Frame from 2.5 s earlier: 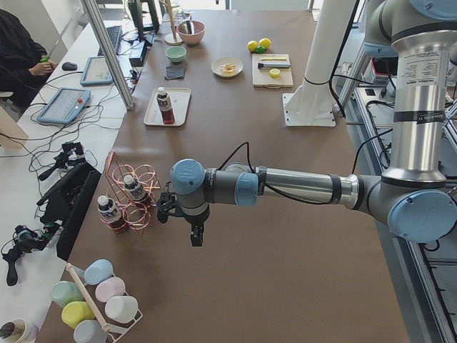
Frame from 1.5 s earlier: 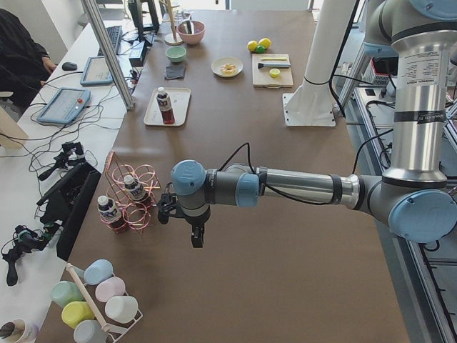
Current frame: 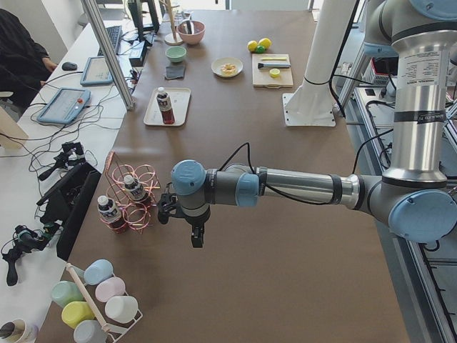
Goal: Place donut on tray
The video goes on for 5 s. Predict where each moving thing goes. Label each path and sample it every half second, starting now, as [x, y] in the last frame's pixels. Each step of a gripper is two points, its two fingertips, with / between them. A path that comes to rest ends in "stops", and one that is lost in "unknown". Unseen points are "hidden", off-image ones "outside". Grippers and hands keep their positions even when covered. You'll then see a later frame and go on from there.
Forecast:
cream plate with donut: [227, 67] [227, 67] [227, 67] [227, 67] [227, 67] [227, 67] [227, 67] [227, 67] [224, 65] [212, 64] [198, 63]
right gripper: outside outside [214, 17]/[214, 16] [218, 31]/[218, 29] [223, 45]/[223, 43] [226, 56]/[226, 54] [228, 59]/[228, 57] [229, 61]/[229, 60] [227, 57]/[227, 56] [216, 56]/[217, 55] [204, 55]/[205, 55]

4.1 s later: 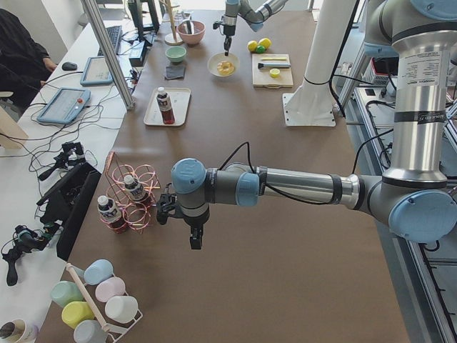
cream plate with donut: [224, 65] [209, 64] [195, 62] [183, 67] [174, 82] [168, 94] [169, 98] stops
right gripper: [226, 56]/[226, 55] [214, 56]/[214, 55] [201, 55]/[203, 54] [191, 60]/[192, 60] [184, 75]/[185, 75] [178, 86]/[180, 86] [177, 88]/[183, 87] [175, 81]/[184, 81] [178, 64]/[189, 64] [188, 42]/[195, 41] [202, 24]/[205, 23]

